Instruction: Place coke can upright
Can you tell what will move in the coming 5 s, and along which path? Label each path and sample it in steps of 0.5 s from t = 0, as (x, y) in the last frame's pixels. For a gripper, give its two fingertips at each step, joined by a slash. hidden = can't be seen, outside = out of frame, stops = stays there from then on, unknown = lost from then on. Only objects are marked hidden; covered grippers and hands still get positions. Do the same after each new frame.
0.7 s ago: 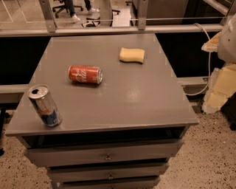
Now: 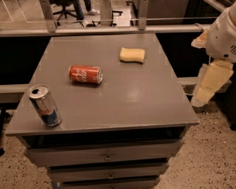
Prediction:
robot gripper: (196, 103)/(193, 44) (161, 88)/(160, 36) (148, 83)/(148, 33) (126, 82)/(130, 35) (107, 82)/(112, 37) (90, 82)/(94, 39) (77, 82)/(82, 41) (70, 84)/(74, 45) (69, 88)/(73, 49) (71, 89)/(75, 54) (76, 88)/(79, 59)

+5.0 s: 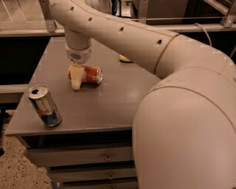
red coke can: (85, 75) (87, 71) (89, 65) (93, 57) (97, 50) (102, 49) (116, 50) (129, 53) (129, 58) (128, 63) (127, 67)
robot gripper: (76, 88)/(79, 59) (78, 81)/(80, 63) (81, 73)/(84, 59) (84, 65)/(88, 51) (86, 56)/(92, 43) (92, 55)/(97, 41) (108, 54)/(111, 41) (121, 56)/(123, 43) (121, 60)/(123, 47) (120, 64)/(123, 52) (120, 69)/(122, 56)

